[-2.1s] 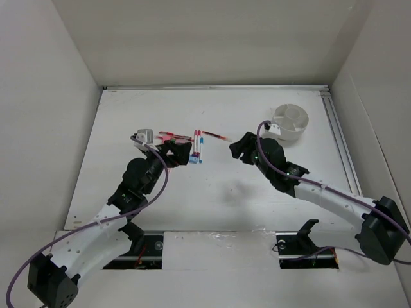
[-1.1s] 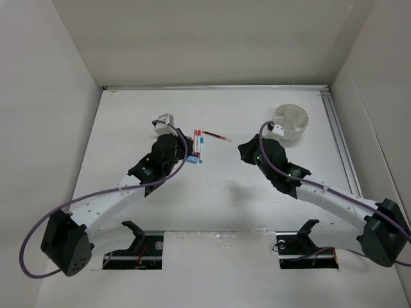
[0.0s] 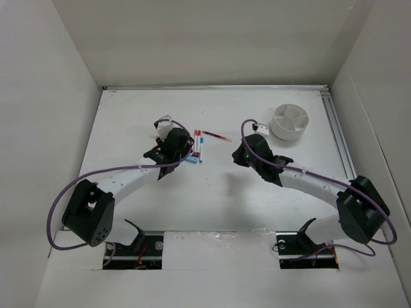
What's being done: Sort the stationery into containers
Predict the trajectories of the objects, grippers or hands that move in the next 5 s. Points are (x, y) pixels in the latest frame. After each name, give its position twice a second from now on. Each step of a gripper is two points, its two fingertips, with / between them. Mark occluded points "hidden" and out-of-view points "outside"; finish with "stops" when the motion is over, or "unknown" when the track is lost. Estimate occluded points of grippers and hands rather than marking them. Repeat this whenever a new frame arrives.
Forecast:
clear tube with pink cap: hidden (178, 144) (178, 144) (178, 144) (178, 144) (177, 145) (178, 143) (183, 141) (196, 146) (213, 154) (220, 162)
left gripper: (191, 141)/(185, 150) (179, 133)/(167, 147) (177, 125)/(162, 146) (175, 130)/(159, 151) (176, 134)/(161, 154) (176, 135)/(164, 151) (177, 133)/(166, 147) (182, 132)/(172, 143) (198, 137)/(189, 147) (218, 147)/(208, 156) (227, 156)/(215, 164)
right gripper: (232, 155)/(236, 163) (224, 156)/(232, 164) (221, 157)/(232, 165) (219, 158)/(233, 166) (218, 159)/(232, 166) (217, 160)/(231, 166) (216, 160)/(230, 166) (218, 155)/(234, 162) (219, 146)/(236, 153) (218, 139)/(235, 145) (219, 142)/(233, 148)

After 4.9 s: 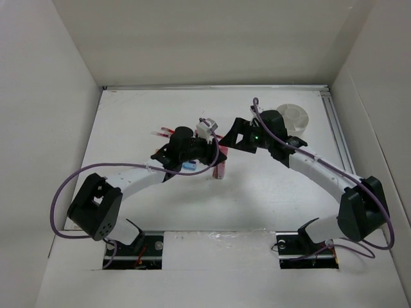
clear tube with pink cap: (220, 162) (221, 162) (221, 162) (223, 160) (252, 132) (290, 99) (292, 106) (292, 112) stops
left gripper: (227, 156)/(215, 164) (227, 156)/(215, 164) (229, 156)/(216, 164) (230, 153)/(217, 161) (226, 148)/(215, 159) (221, 143)/(211, 156) (216, 142)/(208, 155) (210, 141)/(205, 153) (206, 138)/(202, 150) (212, 134)/(204, 144) (216, 132)/(204, 141)
right gripper: (219, 142)/(234, 148) (220, 144)/(232, 150) (222, 146)/(231, 152) (223, 144)/(233, 150) (254, 121)/(262, 128) (292, 92)/(298, 100) (293, 100)/(299, 108) (291, 103)/(299, 114) (283, 102)/(293, 117) (275, 118)/(283, 129) (270, 130)/(277, 141)

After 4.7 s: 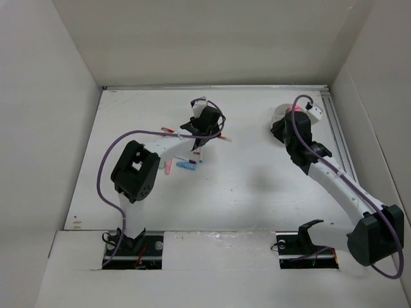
orange pen with clear cap: (217, 136) (217, 136) (217, 136) (216, 137) (216, 138) (217, 141) (220, 147) (224, 153) (231, 157) (235, 160) (241, 148)
left gripper: (216, 133)/(205, 141) (216, 132)/(202, 141) (216, 132)/(204, 140) (215, 132)/(206, 137) (216, 131)/(210, 135) (218, 133)/(213, 136) (222, 137)/(217, 140) (227, 141)/(223, 144) (236, 145)/(231, 149) (240, 148)/(236, 152) (240, 146)/(233, 154)
right gripper: (271, 129)/(278, 139) (268, 132)/(276, 142) (265, 132)/(273, 144) (263, 132)/(272, 145) (259, 133)/(269, 145) (254, 134)/(266, 145) (251, 134)/(264, 144) (247, 136)/(258, 144) (241, 139)/(250, 146) (238, 141)/(244, 147) (246, 131)/(251, 136)

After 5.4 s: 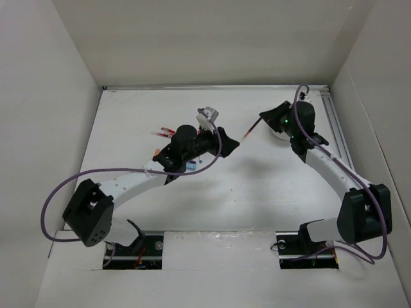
orange pen with clear cap: (252, 128) (302, 86) hidden hidden hidden (297, 108) (297, 108) (296, 108) (296, 109) stops
left gripper: (240, 142)/(227, 156) (232, 150)/(220, 163) (230, 149)/(218, 162) stops
right gripper: (259, 114)/(263, 119) (311, 80)/(314, 85) (304, 91)/(308, 96) (297, 103)/(301, 107) (291, 103)/(296, 107) (308, 90)/(314, 103) (303, 93)/(316, 111) (303, 99)/(313, 113) (304, 105)/(309, 113) (303, 108)/(309, 118) (299, 106)/(308, 120)

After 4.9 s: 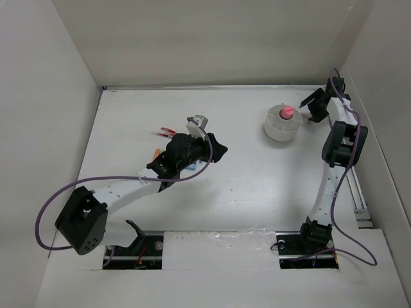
clear tube with pink cap: (286, 116) (285, 116) (279, 120) (276, 122) (276, 122) (275, 123) (275, 123) (275, 123) (275, 123) hidden hidden
orange pen with clear cap: (294, 111) (294, 111) (290, 112) (293, 112) (300, 110) (288, 105) (248, 127) (234, 135) (233, 136) (236, 141) (236, 143)
round white divided organizer: (283, 123) (282, 123) (277, 127) (274, 129) stops
left gripper: (228, 148)/(216, 162) (228, 148)/(216, 162) (228, 149)/(216, 162) (229, 150)/(217, 163) (230, 151)/(217, 164) (235, 149)/(219, 161) (241, 137)/(226, 148) (243, 136)/(230, 145) (240, 136)/(231, 142) (241, 141)/(233, 147) (242, 143)/(234, 149)
right gripper: (300, 106)/(309, 120) (296, 108)/(304, 121) (290, 112)/(296, 122) (291, 112)/(295, 119) (297, 109)/(301, 114) (280, 117)/(284, 122) (247, 142)/(250, 145) (235, 148)/(240, 152) (236, 145)/(249, 153) (233, 133)/(246, 142) (233, 129)/(241, 135)

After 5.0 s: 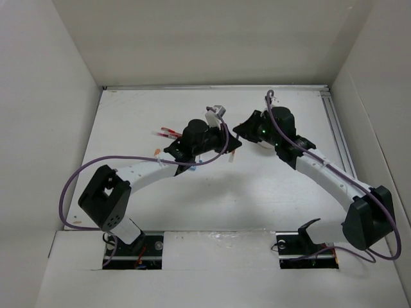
orange pen with clear cap: (236, 143) (249, 130) (290, 112) hidden hidden (285, 126) (284, 123) stops
left gripper: (241, 143)/(234, 149) (243, 142)/(229, 154) (238, 141)/(225, 155) (233, 139)/(222, 153) (227, 138)/(219, 152) (210, 133)/(206, 144) (188, 132)/(180, 142) (171, 131)/(161, 142) (164, 124)/(153, 139) (163, 128)/(153, 142) (162, 127)/(153, 137)
right gripper: (232, 129)/(240, 135) (249, 116)/(255, 123) (294, 106)/(298, 111) (290, 113)/(294, 118) (285, 118)/(289, 123) (281, 119)/(287, 126) (279, 120)/(286, 131) (268, 127)/(277, 141) (249, 138)/(260, 150) (246, 140)/(258, 151) (245, 142)/(256, 153)

